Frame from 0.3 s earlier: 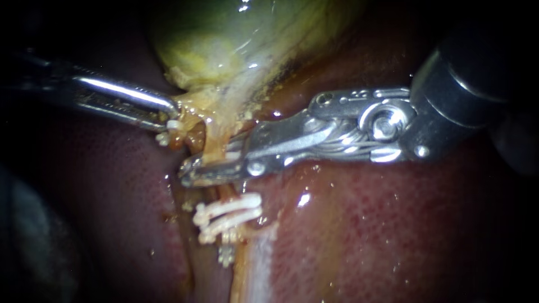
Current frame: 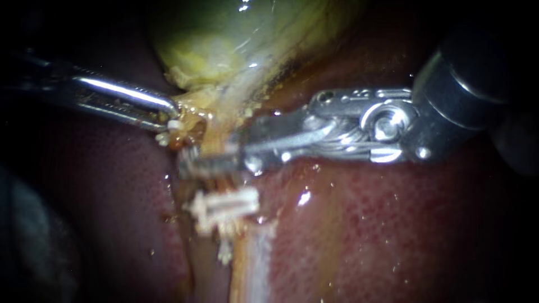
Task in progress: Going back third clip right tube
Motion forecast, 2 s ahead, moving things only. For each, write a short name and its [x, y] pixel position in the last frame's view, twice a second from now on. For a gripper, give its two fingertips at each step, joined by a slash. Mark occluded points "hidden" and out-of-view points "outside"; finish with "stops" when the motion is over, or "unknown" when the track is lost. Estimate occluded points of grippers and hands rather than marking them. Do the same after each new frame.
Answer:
white surgical clip: [212, 160] [227, 164] stops
right gripper: [183, 154]/[180, 169] [205, 152]/[197, 196] [255, 140]/[254, 195] [294, 143]/[296, 202] [317, 145]/[322, 206]

